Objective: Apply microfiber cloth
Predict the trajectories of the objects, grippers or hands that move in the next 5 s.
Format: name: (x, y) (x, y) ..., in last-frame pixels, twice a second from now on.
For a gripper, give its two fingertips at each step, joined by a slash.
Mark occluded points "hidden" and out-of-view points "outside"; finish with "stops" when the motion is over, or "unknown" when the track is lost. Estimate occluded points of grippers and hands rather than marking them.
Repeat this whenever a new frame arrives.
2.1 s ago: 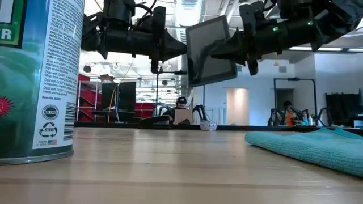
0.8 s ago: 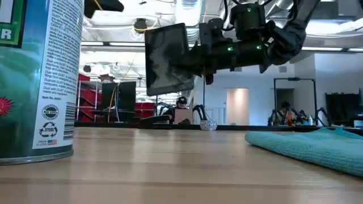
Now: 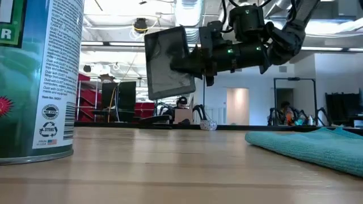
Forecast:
black tablet: (169, 63) (161, 55) (134, 58) (137, 61) (138, 58) (140, 49) (142, 40) (142, 40) (141, 41) (140, 43) (139, 44)
right gripper: (170, 66)/(172, 64) (162, 58)/(164, 56) (136, 62)/(138, 60) (138, 65)/(140, 63) (138, 63)/(141, 61) (140, 54)/(143, 52) (142, 45)/(145, 43) (142, 44)/(144, 42) (142, 45)/(144, 44) (140, 47)/(142, 45) (139, 48)/(141, 46)

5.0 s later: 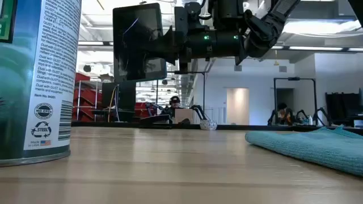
black tablet: (139, 44) (139, 44) (140, 45) (158, 46) (188, 46) (207, 52) (216, 55) (218, 56) stops
left gripper: outside outside outside outside outside (180, 10)/(183, 8) (197, 12)/(200, 11) (214, 31)/(218, 29) (230, 53)/(234, 50) (246, 75)/(250, 72) (252, 89)/(255, 85)
right gripper: (139, 48)/(141, 46) (139, 48)/(142, 47) (140, 49)/(142, 47) (158, 50)/(160, 48) (187, 51)/(190, 49) (207, 56)/(210, 54) (216, 59)/(218, 56) (217, 59)/(220, 57) stops

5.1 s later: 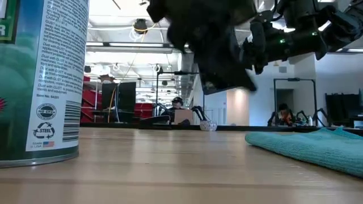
black tablet: (220, 57) (227, 49) (227, 51) (227, 53) (228, 53) hidden (232, 47) (241, 24) (249, 12) (246, 14) (242, 17)
teal microfiber cloth: (320, 148) (320, 148) (320, 148) (320, 148) (321, 148) (321, 148) (311, 137) (265, 90) (241, 52) (234, 23) (236, 8)
left gripper: (252, 91)/(256, 88) (275, 98)/(280, 94) (279, 92)/(284, 88) (284, 97)/(290, 93) (296, 139)/(300, 134) (303, 149)/(294, 143) (287, 132)/(283, 129) (245, 61)/(252, 60) (227, 26)/(244, 27) outside outside
right gripper: (220, 60)/(222, 58) (227, 53)/(229, 50) (227, 54)/(229, 52) (227, 55)/(229, 53) (228, 54)/(230, 52) (228, 54)/(231, 52) (232, 49)/(234, 47) (242, 29)/(244, 27) (250, 12)/(252, 10) (246, 14)/(249, 11) (243, 17)/(246, 15)

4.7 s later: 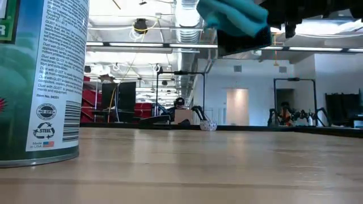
black tablet: (243, 17) (242, 18) (241, 19) (242, 22) (241, 19) (241, 22) (241, 23) (241, 24) (242, 20) (242, 16) (243, 14)
teal microfiber cloth: (234, 12) (237, 5) (239, 6) (239, 18) (240, 5) (241, 4) (241, 4) (241, 2) (242, 11) (244, 21) (250, 28)
left gripper: outside outside outside outside outside outside outside outside outside (233, 4)/(242, 3) (235, 15)/(244, 13)
right gripper: (244, 16)/(247, 14) (243, 18)/(245, 15) (242, 19)/(244, 17) (242, 20)/(244, 18) (242, 19)/(244, 17) (242, 21)/(244, 19) (242, 23)/(244, 21) (242, 24)/(244, 21) (242, 19)/(245, 17) (243, 14)/(245, 12) (243, 13)/(245, 10)

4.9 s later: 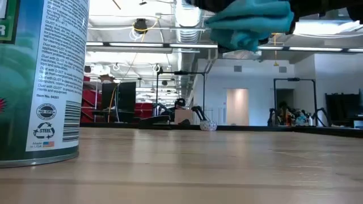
black tablet: (243, 15) (243, 13) (243, 13) (243, 13) (243, 13) (243, 13) (243, 14) (243, 14) (246, 13) (260, 10) (276, 8)
teal microfiber cloth: (250, 22) (251, 53) (252, 68) (253, 83) (243, 97) (227, 111) (220, 90) (205, 120) (201, 130) stops
left gripper: (235, 10)/(244, 8) (235, 34)/(244, 31) (232, 46)/(239, 43) (228, 58)/(233, 55) (219, 74)/(223, 70) (206, 92)/(210, 89) (205, 66)/(209, 62) (200, 44)/(205, 41) (168, 22)/(172, 19) outside outside
right gripper: (243, 13)/(245, 11) (242, 11)/(244, 9) (242, 11)/(244, 9) (242, 11)/(244, 9) (242, 11)/(244, 9) (242, 12)/(244, 9) (242, 12)/(244, 10) (242, 13)/(244, 11) (245, 10)/(247, 8) (260, 5)/(262, 4) (278, 0)/(281, 0)

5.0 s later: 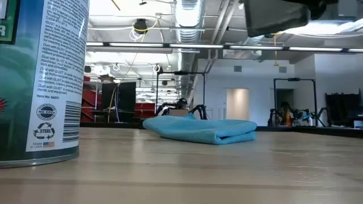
black tablet: (276, 8) (290, 7) (290, 11) (285, 17) stops
green air duster can: (35, 72) (35, 72) (35, 72) (35, 72) (37, 72) (88, 73) (136, 74) (152, 76) (152, 76) (158, 76) (191, 71)
left gripper: outside outside outside outside outside (71, 37)/(79, 28) (122, 40)/(130, 31) (69, 50)/(98, 25) (77, 48)/(107, 24) (98, 64)/(126, 42) (135, 68)/(172, 46)
right gripper: (278, 0)/(281, 0) (301, 0)/(303, 0) (288, 3)/(290, 1) (284, 12)/(286, 9) (282, 11)/(284, 9) (282, 10)/(284, 8) stops

